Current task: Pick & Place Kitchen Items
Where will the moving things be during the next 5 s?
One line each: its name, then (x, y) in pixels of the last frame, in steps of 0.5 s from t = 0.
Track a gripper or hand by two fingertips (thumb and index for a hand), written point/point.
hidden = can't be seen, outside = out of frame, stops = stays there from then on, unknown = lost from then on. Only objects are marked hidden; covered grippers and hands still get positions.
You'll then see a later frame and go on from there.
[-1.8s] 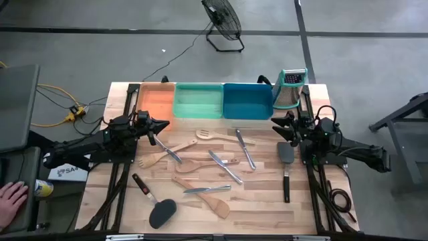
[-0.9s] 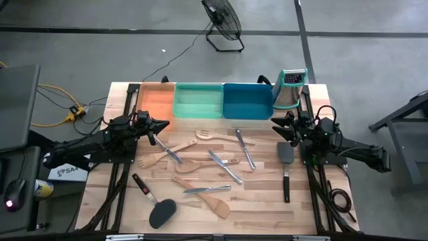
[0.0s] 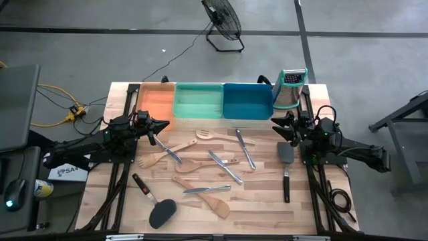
robot's right gripper: (272, 126)/(270, 120) (272, 126)/(270, 120) (272, 126)/(270, 120) (272, 126)/(270, 120) (272, 126)/(270, 120) (276, 136)/(271, 131) (278, 143)/(278, 139) (272, 156)/(278, 157) (277, 176)/(287, 177) (281, 172)/(292, 173) (281, 165)/(293, 166)

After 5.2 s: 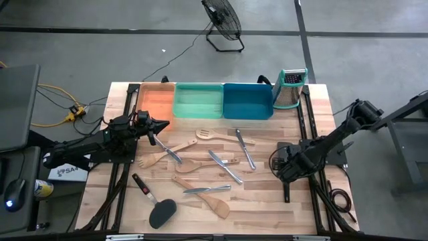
gray spatula with black handle: (286, 169) (286, 169) (282, 167) (271, 153) (256, 125) (249, 111) (249, 107) (251, 106) (251, 101) (248, 102) (248, 102)
hand on the right: outside outside outside outside outside outside outside (234, 240)/(241, 236) (228, 237)/(236, 228) (228, 236)/(234, 224) (229, 235)/(235, 222)
robot's right gripper: (282, 164)/(293, 165) (283, 165)/(289, 166) (281, 166)/(283, 166) (269, 153)/(271, 152) (256, 128)/(258, 126) (245, 103)/(246, 101) (250, 102)/(251, 100) (252, 103)/(253, 101) (250, 100)/(252, 98) (247, 100)/(248, 98) (246, 100)/(248, 97)

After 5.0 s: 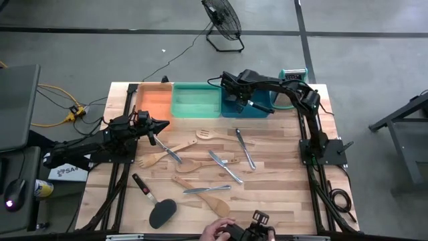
robot's right gripper: (246, 100)/(248, 97) (245, 99)/(250, 92) (242, 110)/(249, 102) (252, 133)/(260, 126) (249, 146)/(257, 140) (243, 151)/(252, 147) (240, 151)/(249, 147) (240, 150)/(249, 146) (241, 149)/(248, 146) (243, 149)/(246, 147) (243, 149)/(244, 149)

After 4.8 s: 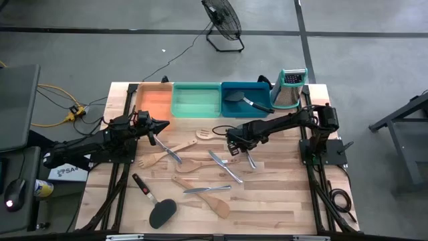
silver table knife: (245, 149) (243, 145) (241, 141) (233, 131) (224, 119) (217, 112) (214, 110) (214, 109) (213, 108) (213, 105) (213, 101)
robot's left gripper: (170, 124)/(170, 124) (170, 124)/(170, 124) (170, 124)/(170, 124) (170, 124)/(170, 124) (170, 124)/(170, 124) (166, 119)/(166, 119) (175, 115)/(175, 116) (203, 115)/(201, 122) (213, 113)/(211, 120) (213, 107)/(212, 114) (214, 109)/(213, 116)
robot's right gripper: (244, 149)/(245, 148) (242, 149)/(243, 148) (239, 142)/(240, 141) (231, 126)/(232, 126) (221, 119)/(222, 119) (216, 111)/(217, 110) (212, 109)/(213, 108) (212, 109)/(212, 108) (212, 107)/(212, 107) (211, 106)/(212, 105) (210, 100)/(210, 99)

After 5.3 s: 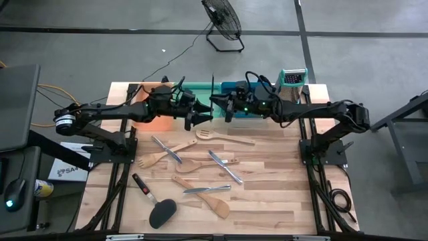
silver table knife: (212, 98) (212, 96) (211, 97) (211, 99) (211, 99) (202, 100) (201, 98) (199, 96) (198, 97) (197, 101) (197, 104)
robot's left gripper: (213, 110)/(213, 117) (214, 111)/(214, 118) (214, 114)/(214, 116) (214, 116)/(214, 118) (213, 114)/(213, 116) (200, 108)/(201, 109) (186, 99)/(187, 101) (184, 101)/(185, 103) (185, 103)/(186, 105) (184, 106)/(185, 108) (184, 105)/(186, 110)
robot's right gripper: (210, 98)/(210, 97) (210, 97)/(210, 97) (210, 98)/(210, 97) (209, 103)/(210, 99) (218, 104)/(220, 99) (231, 100)/(234, 96) stops

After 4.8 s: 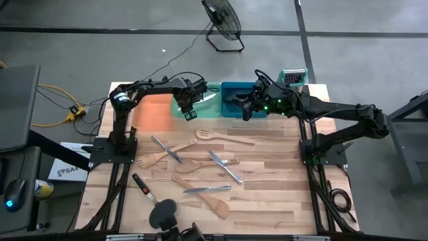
robot's left gripper: (184, 106)/(185, 109) (183, 105)/(185, 110) (187, 96)/(190, 101) (190, 89)/(192, 94) (191, 94)/(193, 100) (194, 117)/(196, 124) (185, 132)/(186, 139) (173, 129)/(173, 137) (167, 129)/(167, 137) stops
robot's right gripper: (232, 100)/(236, 96) (232, 100)/(236, 96) (231, 106)/(234, 102) (230, 112)/(232, 108) (232, 129)/(235, 125) (231, 146)/(232, 142) (224, 159)/(225, 156) (223, 170)/(225, 168) (225, 171)/(230, 167) stops

